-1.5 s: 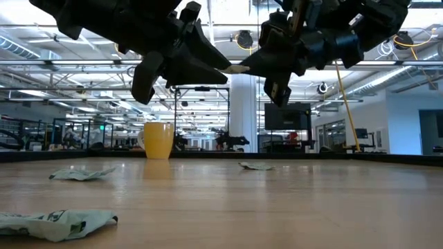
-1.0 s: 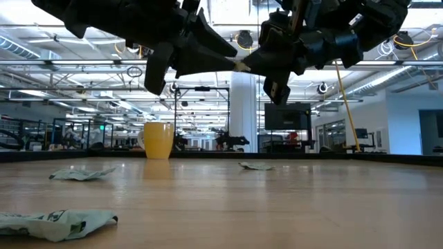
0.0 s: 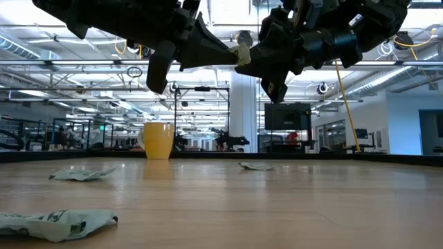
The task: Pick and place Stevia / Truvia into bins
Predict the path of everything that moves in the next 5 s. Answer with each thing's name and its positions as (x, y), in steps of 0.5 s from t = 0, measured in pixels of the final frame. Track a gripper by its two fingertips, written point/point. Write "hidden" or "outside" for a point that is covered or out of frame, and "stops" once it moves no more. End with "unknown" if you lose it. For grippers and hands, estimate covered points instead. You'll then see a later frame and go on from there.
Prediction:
robot's left gripper: (236, 57)/(236, 58) (198, 45)/(198, 47) (24, 30)/(21, 29) outside outside (41, 66)/(35, 59) (165, 65)/(164, 63) (188, 102)/(188, 101) (199, 105)/(199, 104) stops
robot's right gripper: (237, 67)/(236, 74) (238, 43)/(235, 60) (245, 59)/(242, 74) (246, 62)/(243, 77) (246, 63)/(244, 77) (257, 71)/(252, 82) (288, 97)/(286, 109) (431, 113)/(427, 123) outside outside outside

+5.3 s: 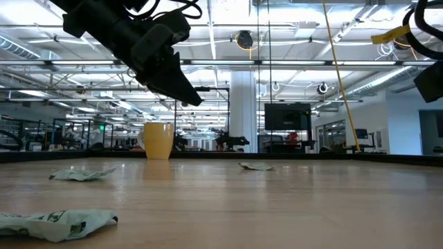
pale green sweetener packet: hidden hidden (265, 73) (238, 88) (229, 94) (226, 89) (221, 84) (215, 78) (197, 85) (19, 46) hidden
robot's left gripper: (200, 103)/(201, 102) (200, 103)/(201, 102) (202, 101)/(203, 100) (222, 72)/(223, 69) (210, 97)/(215, 93) (217, 86)/(227, 76) (218, 86)/(225, 79) (222, 83)/(223, 82) (205, 93)/(205, 92) (2, 66)/(0, 64) outside
robot's right gripper: outside (430, 150)/(429, 150) (254, 82)/(254, 82) (235, 88)/(235, 88) (230, 92)/(230, 92) (226, 85)/(226, 85) (219, 75)/(219, 75) (220, 76)/(221, 76) (218, 81)/(224, 83) (218, 85)/(224, 84) (219, 92)/(225, 91)

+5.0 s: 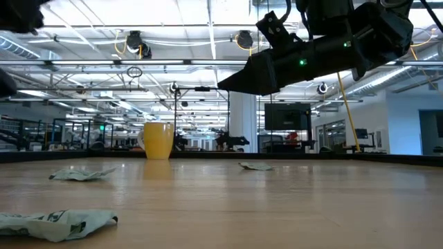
pale green sweetener packet: (256, 166) (256, 166) (256, 166) (256, 166) (256, 166) (256, 166) (254, 163) (247, 140) (247, 113) (240, 98) (238, 91)
robot's left gripper: outside outside (155, 42)/(153, 37) (165, 53)/(165, 48) (167, 55)/(167, 50) (167, 55)/(167, 50) (167, 55)/(167, 50) (168, 56)/(168, 53) (204, 66)/(202, 64) (234, 82)/(230, 86) (238, 82)/(233, 83)
robot's right gripper: (219, 92)/(225, 91) (225, 104)/(230, 99) (261, 152)/(262, 149) (272, 170)/(270, 165) (266, 164)/(265, 161) (264, 179)/(264, 174) (268, 182)/(268, 181) (254, 156)/(254, 156) (253, 127)/(253, 127) (241, 108)/(241, 108) (239, 100)/(239, 100)

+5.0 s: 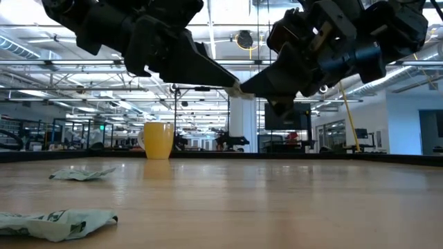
robot's left gripper: (238, 82)/(233, 83) (236, 85)/(236, 85) (225, 87)/(225, 87) (39, 39)/(37, 37) outside outside (44, 55)/(12, 29) (147, 60)/(137, 47) (170, 73)/(165, 63) stops
robot's right gripper: (239, 100)/(239, 100) (235, 94)/(234, 96) (232, 99)/(233, 109) (244, 128)/(245, 134) (244, 127)/(244, 133) (247, 127)/(245, 133) (305, 42)/(280, 55) outside outside outside outside

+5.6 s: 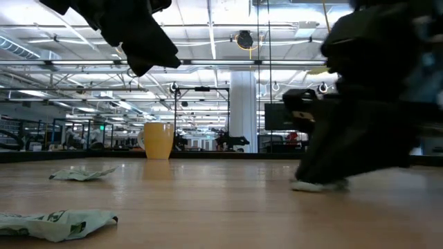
pale green sweetener packet: (319, 185) (245, 99) (228, 79) (226, 75) (225, 72) (225, 69) (226, 66) (228, 73) (219, 77) (179, 66) (137, 71)
robot's left gripper: (178, 64)/(175, 53) (190, 69)/(188, 61) (219, 69)/(222, 57) (214, 76)/(216, 64) (211, 75)/(211, 63) (214, 76)/(214, 65) (215, 73)/(215, 68) (214, 73)/(214, 72) (204, 78)/(203, 77) (179, 59)/(177, 58) (30, 55)/(27, 54)
robot's right gripper: (300, 200)/(296, 197) (224, 91)/(224, 91) (217, 82)/(217, 81) (215, 75)/(215, 75) (216, 72)/(216, 72) (216, 71)/(216, 71) (214, 61)/(214, 61) (216, 63)/(216, 57) (247, 53)/(243, 48) (254, 49)/(250, 46) (255, 52)/(251, 50)

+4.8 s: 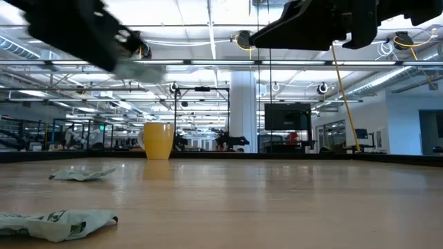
pale green sweetener packet: (82, 174) (82, 174) (82, 174) (82, 174) (82, 174) (83, 172) (89, 172) (42, 60) hidden hidden hidden
robot's left gripper: (117, 68)/(116, 68) outside outside outside (95, 84)/(84, 76) (111, 163)/(91, 163) (113, 177)/(107, 178) (56, 68)/(55, 68) outside outside (60, 53)/(34, 32)
robot's right gripper: (255, 51)/(251, 49) (255, 52)/(251, 51) (255, 52)/(251, 51) (260, 37)/(247, 43) (253, 47)/(241, 52) (255, 51)/(242, 56) (259, 62)/(245, 66) (260, 63)/(246, 69) (257, 53)/(243, 60) (174, 17)/(155, 39) (105, 191)/(91, 176)

